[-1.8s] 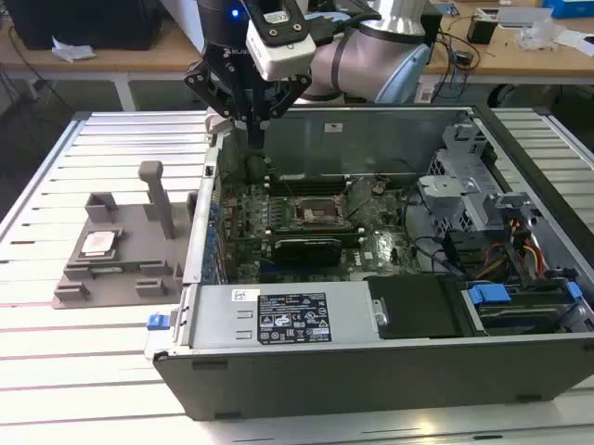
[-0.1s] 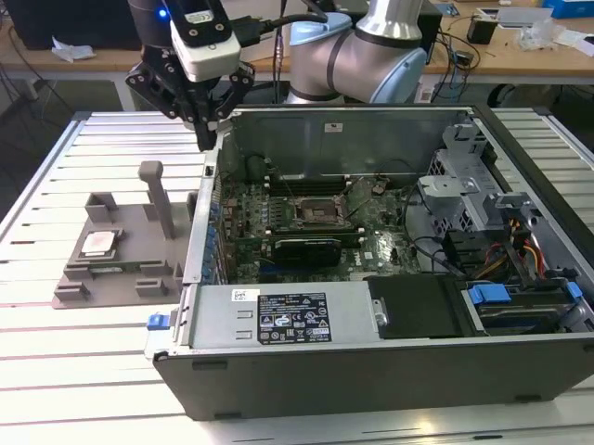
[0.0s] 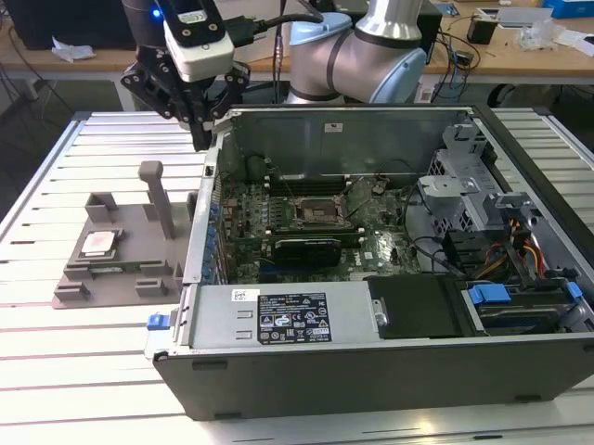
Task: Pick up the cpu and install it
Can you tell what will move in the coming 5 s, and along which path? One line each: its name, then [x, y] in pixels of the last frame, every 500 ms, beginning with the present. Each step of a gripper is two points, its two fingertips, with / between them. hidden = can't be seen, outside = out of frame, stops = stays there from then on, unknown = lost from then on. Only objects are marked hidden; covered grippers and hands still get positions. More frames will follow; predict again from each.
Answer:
black two-finger gripper: [199, 150]/[206, 149] [187, 150]/[195, 149] [175, 151]/[183, 150] [162, 151]/[170, 150] [149, 151]/[157, 150] [136, 152]/[144, 150] [123, 152]/[131, 150] [107, 152]/[115, 151] [91, 153]/[98, 151] [74, 152]/[81, 151] [58, 152]/[65, 150]

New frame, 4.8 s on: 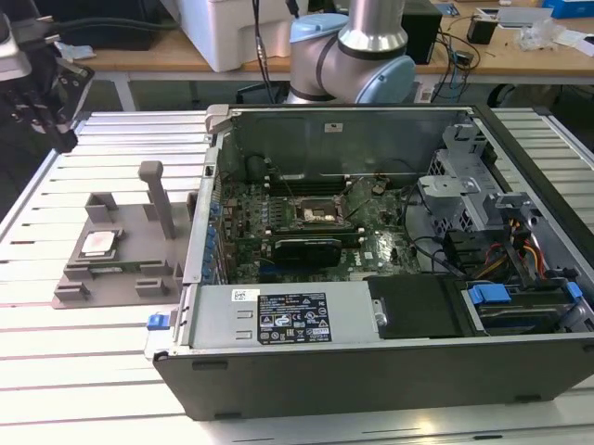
black two-finger gripper: [63, 152]/[71, 150] [50, 152]/[58, 150] [38, 153]/[45, 151] [25, 153]/[32, 151] [31, 152]/[38, 150] [36, 152]/[43, 150] [42, 151]/[48, 149] [47, 150]/[54, 148] [49, 151]/[55, 149] [51, 155]/[57, 153] [55, 161]/[61, 159]

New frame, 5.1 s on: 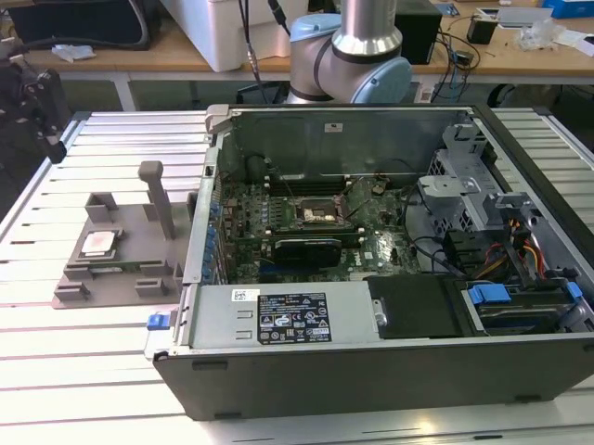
black two-finger gripper: [56, 162]/[62, 160] [59, 169]/[66, 167] [61, 173]/[68, 171] [63, 176]/[70, 174] [55, 180]/[71, 178] [47, 184]/[73, 182] [39, 189]/[75, 186] [31, 193]/[77, 190] [33, 197]/[80, 195] [38, 204]/[84, 201] [43, 209]/[87, 205]

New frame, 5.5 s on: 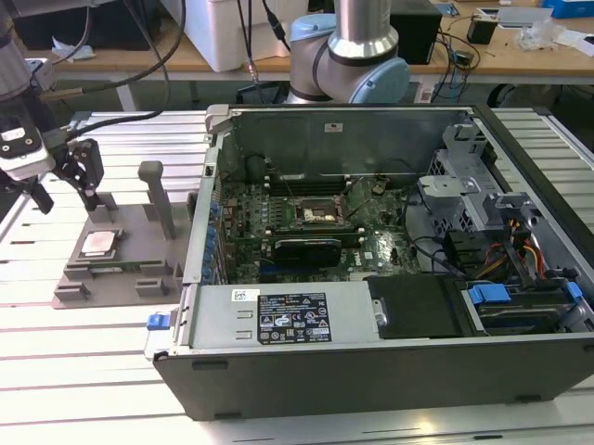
black two-finger gripper: [47, 212]/[91, 209] [52, 216]/[94, 212] [56, 220]/[98, 216] [58, 222]/[100, 219] [61, 226]/[103, 222] [64, 230]/[105, 226] [67, 234]/[108, 229] [71, 238]/[111, 234] [75, 243]/[114, 238] [80, 248]/[118, 243] [81, 248]/[117, 243]

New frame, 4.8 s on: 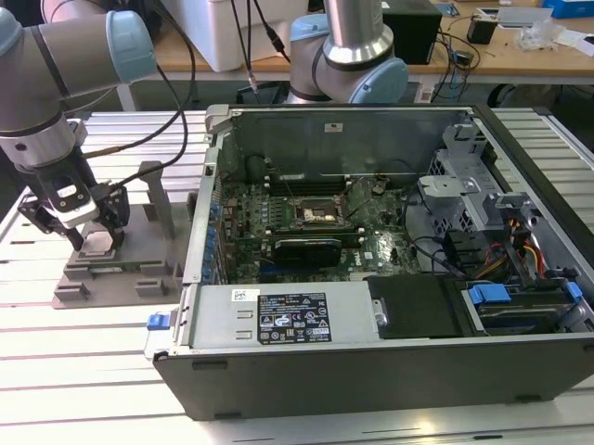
square silver CPU: [98, 243] [98, 243] [98, 243] [98, 243] [96, 241] [95, 239] [92, 235] [89, 228] [82, 216] [78, 208] [74, 200]
black two-finger gripper: [80, 248]/[118, 243] [82, 248]/[116, 244] [83, 248]/[115, 245] [83, 248]/[115, 245] [81, 247]/[114, 243] [80, 245]/[113, 241] [77, 241]/[111, 237] [73, 234]/[107, 230] [65, 221]/[101, 218] [61, 213]/[98, 210] [57, 206]/[95, 202]

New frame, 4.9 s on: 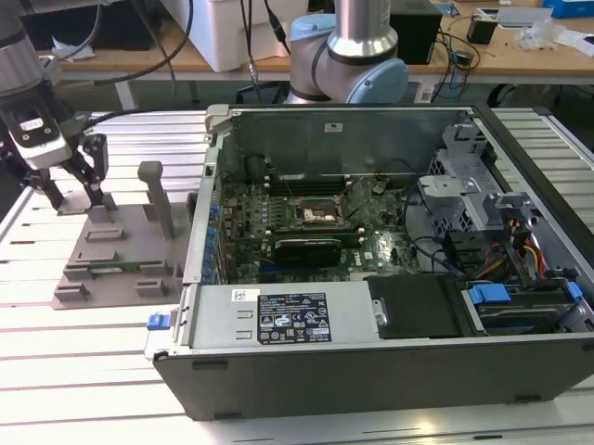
square silver CPU: [75, 202] [69, 190] [62, 176] [55, 162] [47, 146] [43, 138] [42, 134] [44, 133] [63, 133] [83, 132] [109, 132]
black two-finger gripper: [58, 208]/[97, 204] [52, 196]/[90, 192] [45, 182]/[84, 177] [37, 168]/[78, 163] [28, 153]/[71, 147] [23, 144]/[67, 139] [22, 141]/[67, 135] [23, 140]/[68, 134] [43, 139]/[86, 134] [64, 139]/[105, 134] [90, 138]/[132, 134]

